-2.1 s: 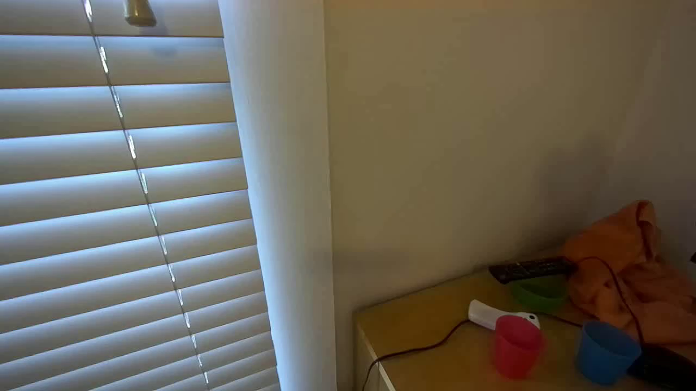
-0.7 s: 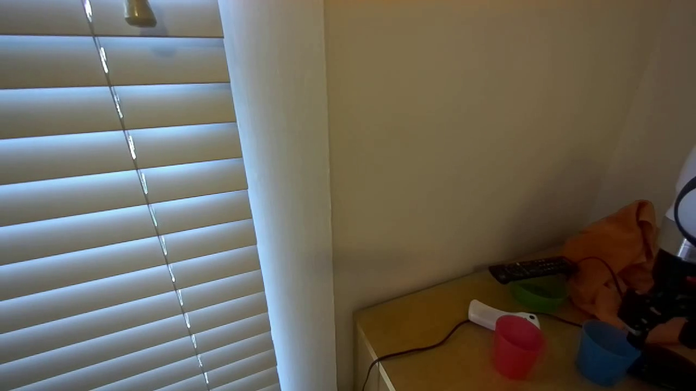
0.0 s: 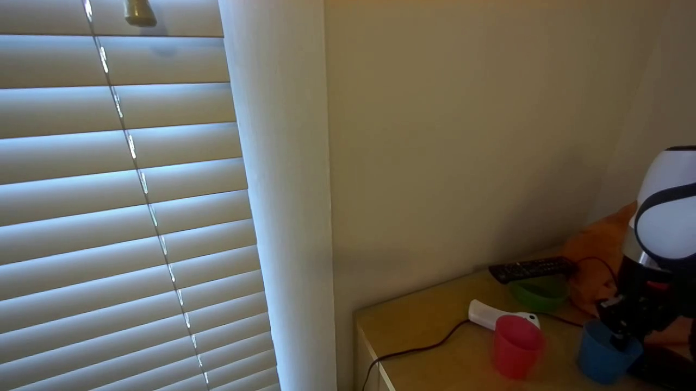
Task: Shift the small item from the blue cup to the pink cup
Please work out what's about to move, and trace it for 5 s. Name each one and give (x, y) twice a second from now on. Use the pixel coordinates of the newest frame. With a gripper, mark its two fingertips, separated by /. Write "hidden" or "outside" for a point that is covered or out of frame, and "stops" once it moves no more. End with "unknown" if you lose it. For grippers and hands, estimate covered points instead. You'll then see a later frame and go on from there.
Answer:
blue plastic cup: (608, 352) (608, 325) (633, 304) (612, 317) (594, 295) (592, 291) hidden (581, 279) (584, 275) (582, 265) (586, 254)
small dark red item: hidden hidden hidden hidden (598, 311) (596, 308) hidden hidden (592, 276) (589, 269) (592, 258)
gripper: (632, 346)/(618, 347) (625, 318)/(623, 318) (649, 282)/(647, 283) (628, 293)/(626, 295) (599, 270)/(598, 272) (591, 259)/(591, 261) (572, 252)/(572, 254) (557, 253)/(558, 255) (558, 250)/(559, 252) (551, 243)/(553, 244) (551, 235)/(553, 237)

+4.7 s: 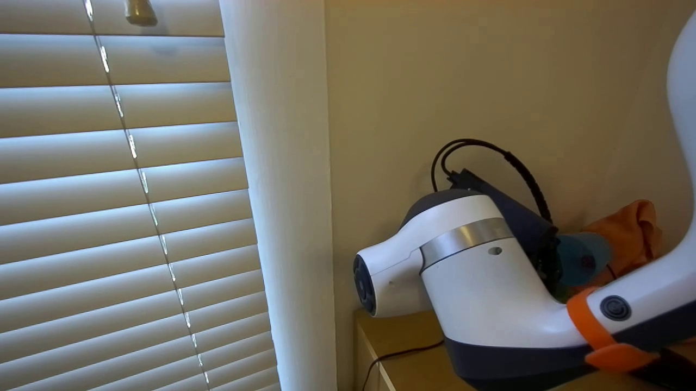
blue plastic cup: (580, 258) (591, 250) (602, 242) (600, 240) (590, 234) (587, 228) (584, 223) hidden hidden (693, 245) hidden
small dark red item: (586, 263) (597, 254) (606, 245) (604, 242) (595, 236) (593, 232) hidden hidden hidden hidden hidden
gripper: (550, 240)/(552, 241) (554, 232)/(557, 234) (569, 227)/(571, 228) (564, 226)/(567, 227) (557, 222)/(559, 223) (554, 217)/(556, 218) (550, 213)/(553, 214) (588, 193)/(590, 195) (669, 195)/(672, 196) outside (693, 260)/(695, 263)

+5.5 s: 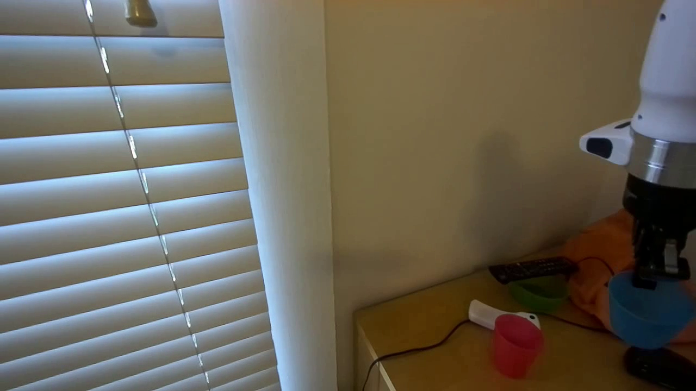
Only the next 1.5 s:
blue plastic cup: (649, 310) (640, 324) (633, 337) (617, 342)
gripper: (642, 281)/(642, 283) (653, 299)/(653, 301) (639, 325)/(638, 326) (624, 324)/(623, 325)

